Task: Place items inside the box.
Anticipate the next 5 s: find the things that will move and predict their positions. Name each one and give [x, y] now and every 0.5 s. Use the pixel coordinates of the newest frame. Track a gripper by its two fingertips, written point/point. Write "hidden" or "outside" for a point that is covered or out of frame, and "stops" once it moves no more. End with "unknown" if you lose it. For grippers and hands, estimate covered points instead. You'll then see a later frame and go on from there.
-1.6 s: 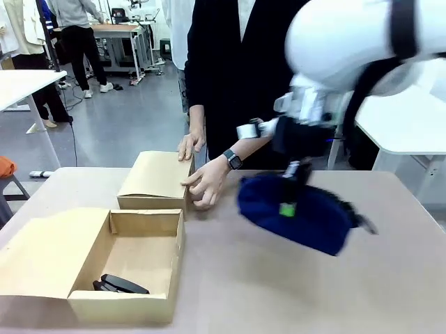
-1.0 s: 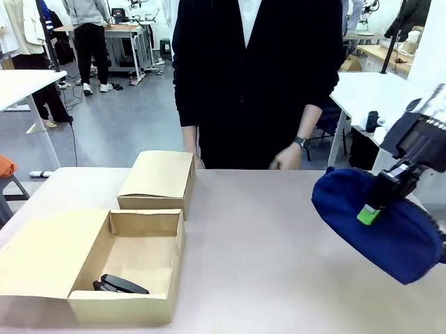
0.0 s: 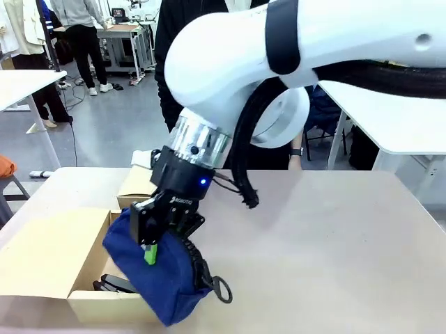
blue zippered pencil case: [158, 266] [136, 265] [114, 264] [117, 260] [121, 264] [126, 261] [128, 260] stops
robot's right gripper: [154, 261]/[150, 261] [136, 243]/[132, 242] [122, 244]/[118, 243] [127, 242]/[124, 242] [130, 254]/[127, 253] [147, 257]/[113, 247] [144, 251]/[115, 242] [163, 234]/[121, 220] [200, 238]/[157, 223] [225, 199]/[190, 173] [342, 183]/[337, 141]

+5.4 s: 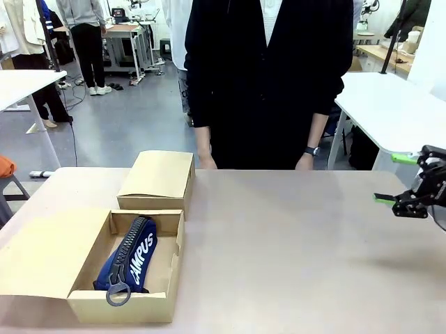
cardboard box with hinged lid: [96, 263] [96, 263] [96, 263] [96, 263] [96, 263] [96, 263] [96, 263] [96, 263] [95, 262] [92, 255] [93, 250]
robot's left gripper: outside outside outside [39, 139]/[43, 148] [36, 178]/[35, 153] [42, 179]/[41, 155] [14, 219]/[21, 190] [16, 254]/[27, 226] [37, 258]/[49, 231] [50, 242]/[64, 214] [46, 213]/[58, 182]
robot's right gripper: [374, 195]/[391, 158] [370, 189]/[385, 150] stops

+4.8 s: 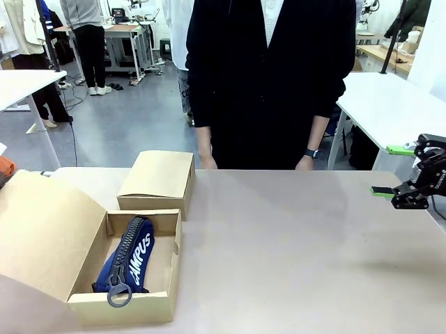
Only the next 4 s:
cardboard box with hinged lid: [90, 251] [97, 247] [122, 257] [129, 266] stops
robot's left gripper: [51, 228]/[64, 198] [46, 193]/[57, 161] [79, 206]/[97, 174] [109, 248]/[129, 219] [117, 259]/[137, 230] [105, 241]/[124, 211] [21, 225]/[52, 203] [54, 209]/[63, 222] [57, 200]/[64, 218]

